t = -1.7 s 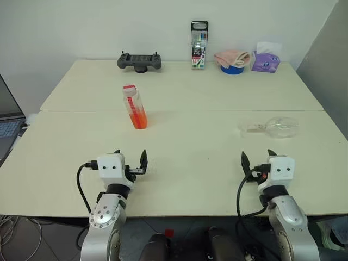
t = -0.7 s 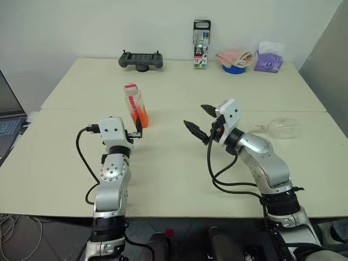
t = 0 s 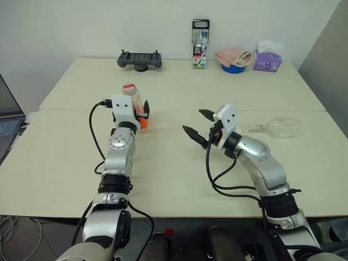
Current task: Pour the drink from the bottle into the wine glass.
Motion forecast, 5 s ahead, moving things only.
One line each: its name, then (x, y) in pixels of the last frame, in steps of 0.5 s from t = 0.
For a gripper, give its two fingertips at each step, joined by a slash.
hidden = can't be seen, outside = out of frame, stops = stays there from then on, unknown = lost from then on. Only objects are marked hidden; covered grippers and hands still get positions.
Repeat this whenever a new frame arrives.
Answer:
clear plastic bottle with orange drink: (135, 108) (139, 109) (143, 109) (158, 119) (179, 132) (196, 142) (198, 145) (203, 150) (201, 147) (201, 141) (199, 142)
bottle cap with red stripe: (129, 89) (133, 89) (137, 89) (154, 99) (178, 112) (197, 121) (200, 125) (206, 131) (204, 127) (204, 120) (202, 122)
left gripper: (122, 101)/(147, 100) (127, 98)/(150, 99) (132, 96)/(152, 97) (153, 102)/(170, 108) (179, 117)/(191, 125) (199, 128)/(208, 139) (203, 130)/(213, 143) (212, 132)/(221, 149) (209, 129)/(219, 144) (206, 125)/(216, 138) (203, 126)/(213, 139)
right gripper: (182, 126)/(198, 110) (186, 123)/(202, 106) (190, 120)/(206, 103) (193, 121)/(208, 102) (188, 124)/(205, 106) (185, 126)/(201, 110) (193, 131)/(199, 117) (204, 142)/(202, 121) (200, 134)/(203, 106) (194, 122)/(212, 106) (192, 122)/(211, 111)

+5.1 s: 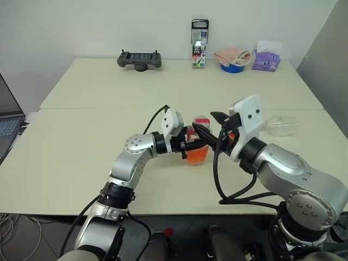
clear plastic bottle with orange drink: (198, 142) (197, 143) (195, 144) (196, 143) (196, 143) (204, 150) (208, 151) (206, 143) (205, 139) (204, 138) (203, 136)
bottle cap with red stripe: (201, 122) (200, 123) (198, 125) (199, 124) (199, 124) (208, 131) (213, 132) (210, 123) (209, 119) (208, 118) (206, 116)
left gripper: (203, 126)/(212, 139) (202, 127)/(212, 140) (201, 127)/(212, 140) (201, 127)/(211, 140) (201, 127)/(211, 140) (212, 134)/(221, 150) (218, 136)/(226, 153) (213, 127)/(224, 142) (210, 122)/(221, 137) (208, 121)/(219, 136) (207, 120)/(218, 134)
right gripper: (191, 123)/(210, 113) (192, 122)/(204, 115) (192, 121)/(198, 117) (189, 123)/(200, 117) (189, 125)/(200, 117) (201, 137)/(205, 123) (207, 142)/(207, 118) (198, 134)/(209, 110) (190, 127)/(210, 110) (192, 121)/(212, 111) (194, 118)/(212, 112)

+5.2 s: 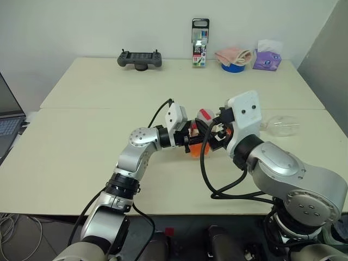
clear plastic bottle with orange drink: (202, 136) (204, 137) (210, 140) (215, 142) (219, 148) (213, 138) (209, 134) (206, 130) (176, 123) (139, 116) (117, 113)
bottle cap with red stripe: (205, 116) (207, 118) (215, 121) (222, 123) (228, 130) (221, 113) (245, 132) (269, 152) hidden hidden hidden
left gripper: (206, 120)/(217, 134) (208, 121)/(219, 136) (216, 125)/(226, 140) (223, 128)/(233, 144) (229, 134)/(238, 151) (220, 123)/(231, 138) (215, 119)/(227, 133) (210, 114)/(223, 127) (175, 108)/(189, 117) (132, 101)/(148, 105) (105, 100)/(124, 101)
right gripper: (195, 118)/(211, 113) (197, 121)/(210, 113) (207, 126)/(215, 114) (217, 131)/(220, 115) (225, 140)/(223, 122) (217, 123)/(218, 104) (240, 137)/(246, 126) (262, 151)/(273, 148) (225, 143)/(242, 135) (181, 131)/(200, 117) (159, 124)/(178, 108)

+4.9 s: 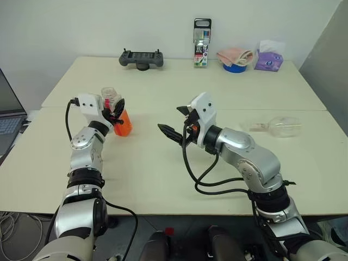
clear plastic bottle with orange drink: (117, 113) (115, 115) (114, 116) (114, 116) (113, 116) (112, 117) (106, 119) (110, 117) stops
clear wine glass: (270, 127) (270, 127) (270, 127) (270, 127) (268, 126) (266, 125) (204, 99) (169, 115) (171, 126) stops
left gripper: (106, 98)/(123, 98) (103, 108)/(127, 109) (103, 135)/(126, 137) (117, 157)/(138, 164) (146, 147)/(163, 160) (175, 136)/(189, 156) (154, 145)/(169, 162) (143, 149)/(160, 165) (140, 146)/(158, 162) (133, 141)/(152, 153) (115, 139)/(136, 145)
right gripper: (157, 124)/(176, 108) (166, 124)/(185, 109) (197, 126)/(216, 116) (233, 129)/(248, 128) (242, 124)/(252, 123) (251, 118)/(256, 119) (195, 109)/(200, 108) (166, 126)/(172, 124) (166, 134)/(173, 133) (169, 144)/(176, 137) (174, 157)/(185, 140)

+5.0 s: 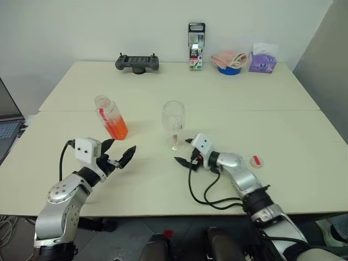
clear plastic bottle with orange drink: (111, 117) (111, 117) (111, 117) (111, 117) (127, 106) (143, 96) (154, 89) (154, 85) (153, 82) (153, 79) (151, 78)
left gripper: (115, 139)/(136, 145) (89, 129)/(114, 130) (94, 107)/(120, 107) (100, 102)/(126, 103) (125, 92)/(143, 99) (151, 81)/(161, 94) (168, 76)/(173, 93) (170, 74)/(169, 95) (171, 73)/(168, 93) stops
right gripper: (174, 157)/(185, 140) (215, 129)/(225, 104) (205, 120)/(211, 90) (206, 120)/(212, 90) (205, 129)/(216, 100) (205, 137)/(219, 111) (204, 142)/(222, 116) (204, 142)/(221, 117) (207, 138)/(225, 115) (210, 133)/(228, 112) (209, 133)/(227, 112)

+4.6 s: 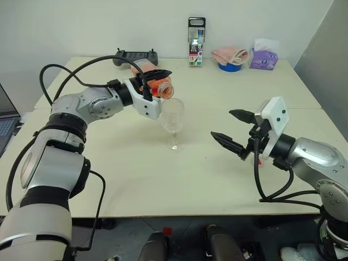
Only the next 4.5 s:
clear plastic bottle with orange drink: (152, 78) (151, 78) (150, 77) (150, 76) (148, 75) (146, 74) (120, 91) (114, 106) (114, 109) (113, 113)
left gripper: (172, 72)/(167, 92) (172, 72)/(166, 92) (171, 72)/(165, 92) (170, 72)/(164, 91) (163, 63)/(163, 81) (155, 53)/(163, 72) (113, 73)/(130, 77) (102, 93)/(122, 94) (100, 104)/(123, 106) (98, 116)/(124, 118)
right gripper: (210, 132)/(229, 111) (208, 133)/(226, 112) (207, 134)/(224, 113) (204, 136)/(221, 114) (202, 135)/(219, 112) (200, 134)/(216, 110) (189, 121)/(204, 93) (188, 120)/(202, 93) (191, 122)/(205, 96) (194, 123)/(207, 98)

